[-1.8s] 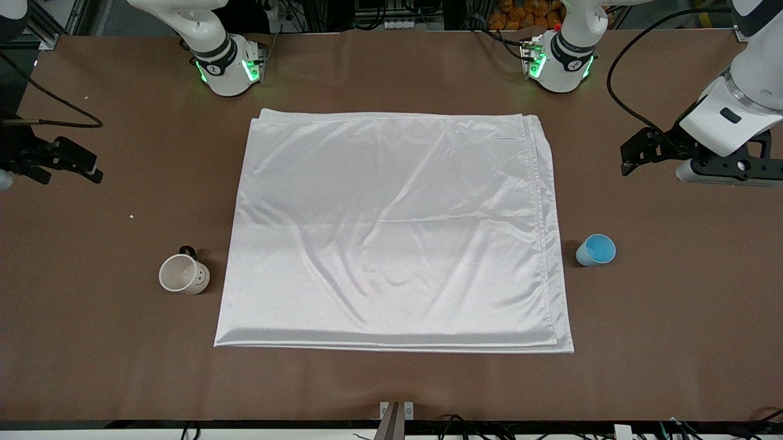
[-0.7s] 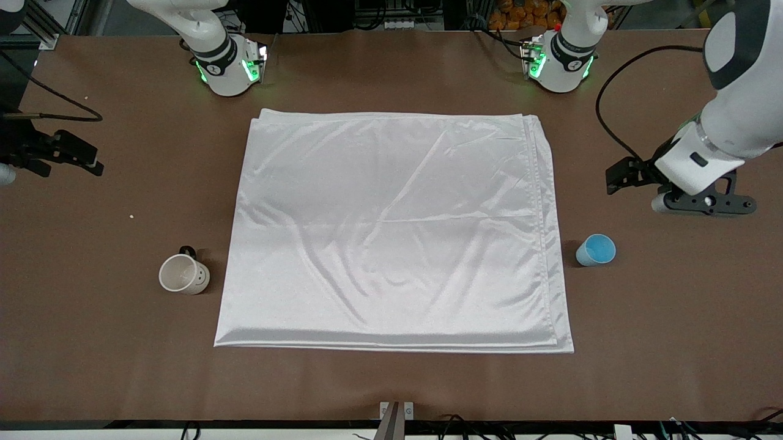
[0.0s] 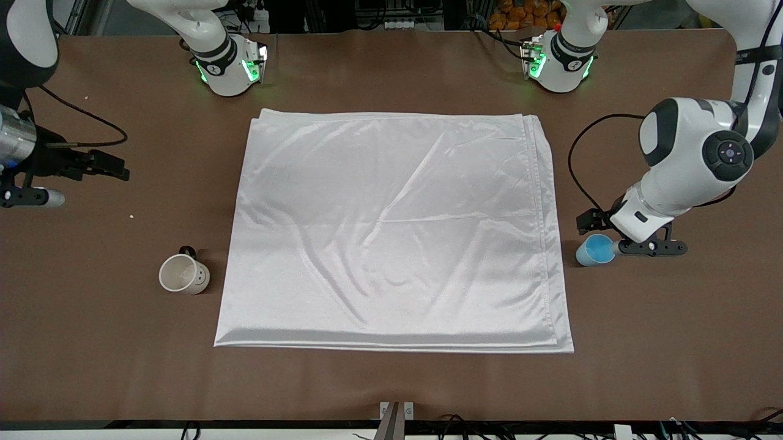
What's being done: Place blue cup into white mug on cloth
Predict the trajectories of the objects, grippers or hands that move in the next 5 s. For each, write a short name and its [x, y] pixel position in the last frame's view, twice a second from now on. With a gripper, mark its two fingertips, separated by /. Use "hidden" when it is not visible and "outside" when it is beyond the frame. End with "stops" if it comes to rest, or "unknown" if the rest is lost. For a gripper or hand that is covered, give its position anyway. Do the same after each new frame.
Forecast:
white mug: [185, 273] [185, 273] [185, 273] [185, 273] [185, 273] [185, 273] [184, 276] [179, 281] [243, 277] [311, 265] [379, 253]
blue cup: [596, 251] [596, 251] [595, 252] [595, 253] [595, 253] [595, 253] [595, 255] [599, 260] [621, 264] [645, 256] [668, 248]
robot's left gripper: [581, 233]/[619, 233] [571, 248]/[606, 248] [562, 248]/[595, 248] [572, 251]/[591, 252] [582, 254]/[584, 254] [582, 254]/[584, 254] [584, 256]/[585, 257] [590, 261]/[591, 261] [610, 263]/[612, 263] [630, 249]/[632, 249] [658, 243]/[660, 243]
robot's right gripper: [84, 176]/[127, 176] [124, 202]/[161, 202] [148, 213]/[183, 213] [159, 231]/[192, 231] [172, 241]/[201, 241] [177, 249]/[197, 249] [183, 256]/[189, 256] [178, 258]/[185, 257] [241, 252]/[249, 251] [325, 239]/[332, 238] [378, 231]/[385, 229]

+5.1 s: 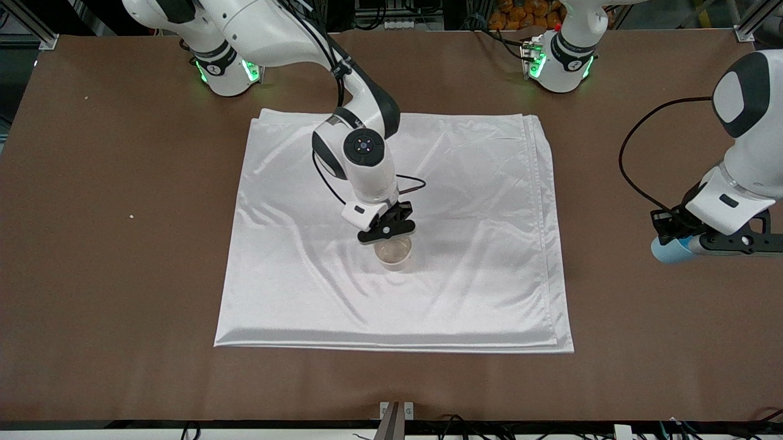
white mug: [393, 251] [408, 244] [417, 239] [417, 239] hidden hidden hidden hidden hidden hidden [415, 238]
blue cup: [673, 247] [650, 241] [636, 237] hidden hidden [432, 236] [426, 237] [421, 235] stops
robot's left gripper: [662, 242]/[664, 242] [645, 231]/[648, 232] [600, 229]/[602, 230] [520, 232]/[522, 232] [453, 237]/[455, 237] [410, 235]/[412, 236] [406, 234]/[408, 234] [406, 227]/[407, 228] [399, 226]/[417, 227] [433, 212]/[473, 215] [501, 198]/[547, 197]
robot's right gripper: [384, 229]/[391, 227] [404, 219]/[411, 217] [398, 218]/[419, 215] [361, 204]/[399, 199] [275, 189]/[319, 186] [165, 167]/[213, 165] [104, 161]/[152, 160] [64, 176]/[112, 175] [68, 174]/[118, 171] stops

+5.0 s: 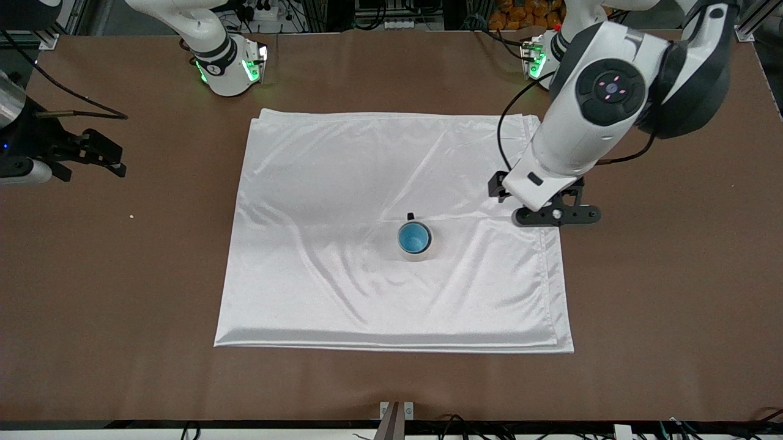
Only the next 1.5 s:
robot's left gripper: [501, 198]/[547, 197] [590, 172]/[639, 173] [621, 174]/[673, 174] [624, 161]/[675, 160]

